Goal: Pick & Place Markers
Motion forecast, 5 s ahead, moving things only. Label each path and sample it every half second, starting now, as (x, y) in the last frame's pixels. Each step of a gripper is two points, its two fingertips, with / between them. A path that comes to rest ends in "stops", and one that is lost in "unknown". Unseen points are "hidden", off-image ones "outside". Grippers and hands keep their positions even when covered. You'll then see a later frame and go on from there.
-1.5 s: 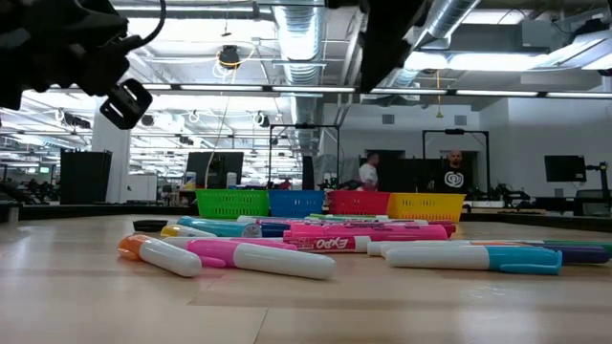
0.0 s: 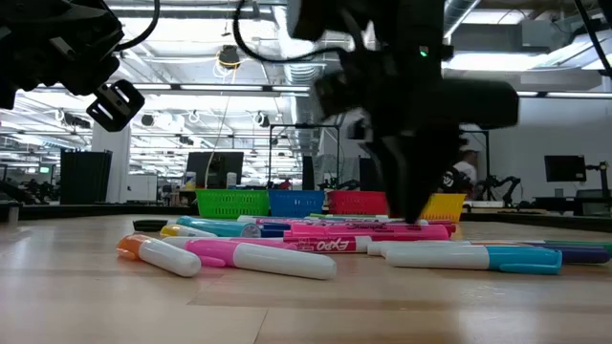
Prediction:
pink highlighter: (368, 230) (367, 220) (366, 210) (364, 200) (307, 126) (250, 53) (214, 7) (219, 3) hidden hidden hidden
light blue highlighter: (218, 228) (213, 228) (208, 228) (203, 228) (206, 228) stops
white marker with yellow cap: (189, 234) (185, 234) (180, 234) stops
dark blue Expo marker: (320, 230) (312, 230) (303, 230) (295, 230) (297, 230) stops
robot's left gripper: (117, 34)/(104, 18) (118, 39)/(104, 23) (119, 43)/(106, 28) (119, 43)/(106, 28) (127, 47)/(116, 32) (138, 52)/(127, 39) (147, 60)/(130, 37) (162, 9)/outside outside outside outside
robot's right gripper: (411, 222)/(398, 217) (408, 249)/(396, 243) (415, 248)/(408, 245) (434, 205)/(427, 204) (379, 117)/(375, 120) (300, 70)/(302, 75) (231, 16)/(236, 24) (225, 4)/(230, 13) outside outside outside

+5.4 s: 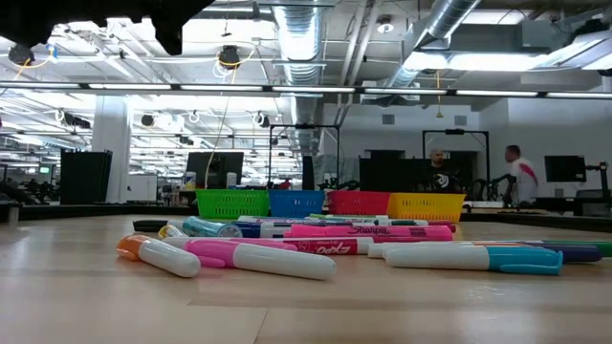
pink highlighter: hidden (396, 19) (408, 116) (415, 172) (421, 190) hidden hidden hidden hidden hidden hidden
robot's left gripper: outside (244, 4)/outside (262, 30)/(262, 5) (262, 29)/(262, 4) (262, 29)/(262, 4) (262, 29)/(262, 4) (261, 19)/outside (253, 1)/outside outside outside outside
robot's right gripper: outside (415, 44)/(418, 46) (431, 131)/(432, 131) (448, 185)/(447, 183) (449, 194)/(447, 192) (451, 194)/(447, 189) (418, 128)/(422, 128) (397, 51)/(393, 64) (385, 17)/(378, 39) (389, 136)/(383, 146) (422, 211)/(411, 211)

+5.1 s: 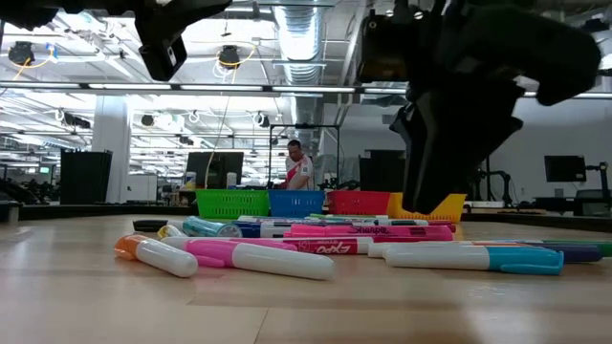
pink Sharpie highlighter: (368, 233) (373, 233) (377, 233) (378, 233) (381, 227) (384, 219) (329, 108) hidden hidden hidden hidden
robot's right gripper: (420, 211)/(409, 211) (409, 212)/(401, 211) (439, 241)/(427, 237) (433, 243)/(421, 239) (418, 238)/(415, 237) (436, 219)/(431, 218) (358, 70)/(353, 77) outside outside outside outside

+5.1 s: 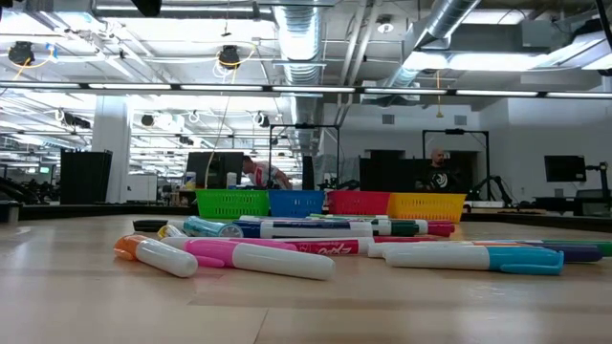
pink Sharpie highlighter: hidden hidden hidden hidden hidden hidden hidden (362, 48) (405, 119) (415, 174) hidden
robot's left gripper: outside outside outside outside outside outside outside outside (226, 25)/(228, 3) (228, 37)/(233, 17) (228, 37)/(232, 17)
robot's right gripper: outside outside outside outside outside outside outside (387, 49)/(387, 49) (425, 120)/(426, 119) (433, 176)/(433, 175) (432, 188)/(432, 187)

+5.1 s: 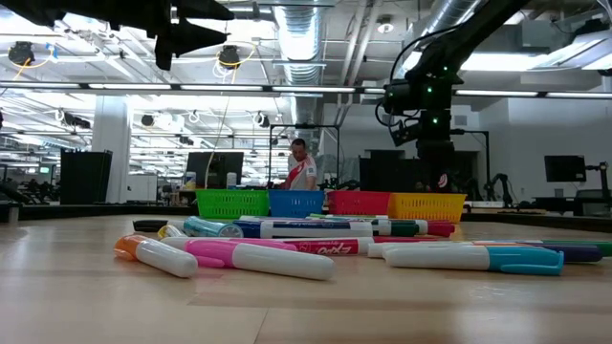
robot's left gripper: (228, 37)/(232, 17) (228, 37)/(233, 17) (231, 29)/(232, 7) (223, 25)/outside (191, 55)/(168, 27) (182, 148)/(149, 142) (204, 188)/(169, 191) (211, 203)/(176, 210) (206, 224)/(169, 233) (203, 225)/(176, 232) (198, 227)/(184, 230)
robot's right gripper: (433, 189)/(432, 186) (427, 172)/(428, 168) (402, 110)/(404, 116) (373, 83)/(371, 96) (364, 99)/(366, 114) (376, 101)/(377, 117) (378, 103)/(378, 118) (380, 104)/(380, 118) stops

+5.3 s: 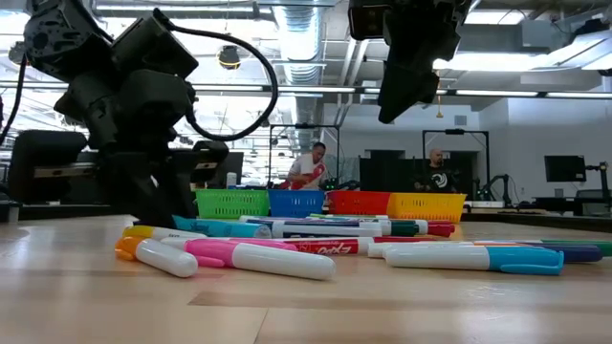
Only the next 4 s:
light blue highlighter: (221, 228) (257, 134) (264, 73) (277, 24) hidden hidden hidden hidden hidden
robot's left gripper: (188, 227)/(173, 230) (223, 138)/(212, 140) (231, 92)/(224, 92) (254, 30)/(254, 24) outside outside outside outside outside
robot's right gripper: (383, 105)/(383, 120) (358, 87)/(360, 104) outside/(334, 2) outside outside outside outside outside outside

